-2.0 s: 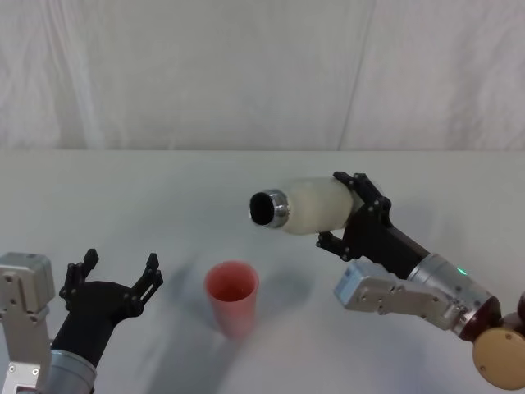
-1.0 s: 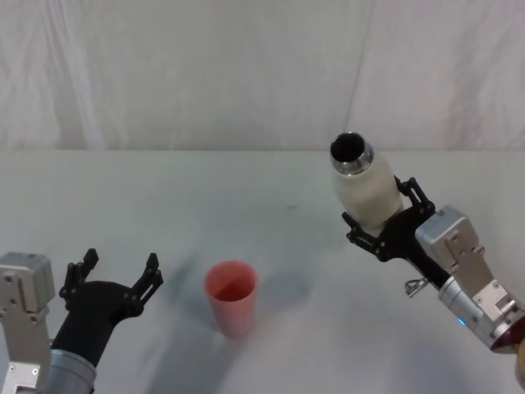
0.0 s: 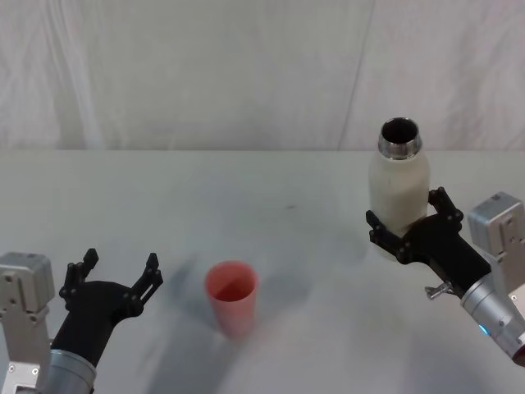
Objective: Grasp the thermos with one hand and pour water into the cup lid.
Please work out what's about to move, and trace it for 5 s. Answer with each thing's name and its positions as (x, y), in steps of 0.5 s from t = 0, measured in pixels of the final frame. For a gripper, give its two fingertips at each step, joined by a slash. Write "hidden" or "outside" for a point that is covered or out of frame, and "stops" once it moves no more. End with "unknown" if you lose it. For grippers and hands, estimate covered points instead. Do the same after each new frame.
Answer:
cream thermos with steel rim: (399, 190) (409, 190) (410, 190) (414, 193) (415, 200) (405, 199) (407, 198) (410, 197) (415, 197) stops
robot's right gripper: (362, 209)/(407, 182) (368, 209)/(411, 187) (368, 207)/(411, 188) (373, 210)/(415, 192) (376, 219)/(418, 197) (367, 217)/(409, 196) (366, 210)/(407, 193) (371, 211)/(412, 196) (378, 210)/(420, 196) (380, 211)/(422, 198) (377, 213)/(418, 200)

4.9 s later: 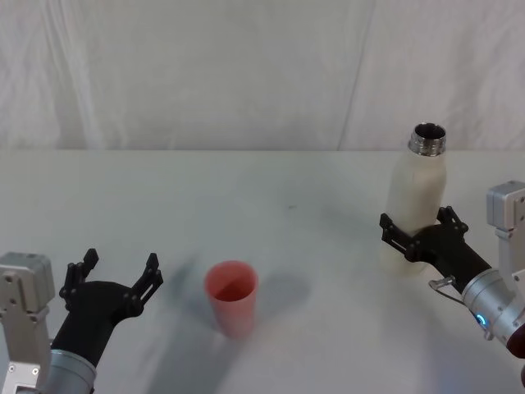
robot's right gripper: (377, 213)/(419, 200) (375, 213)/(417, 200) (374, 213)/(418, 200) (374, 213)/(418, 200) (377, 217)/(421, 204) (383, 227)/(426, 213) (392, 233)/(436, 219) (417, 237)/(463, 225) (440, 224)/(490, 216) (427, 237)/(477, 227) (398, 244)/(447, 231)

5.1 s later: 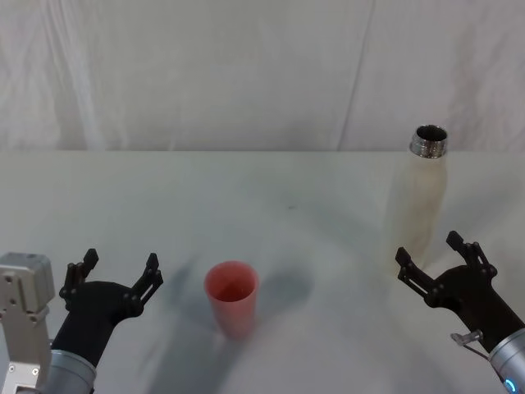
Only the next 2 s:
robot's right gripper: (395, 245)/(444, 232) (387, 252)/(434, 235) stops

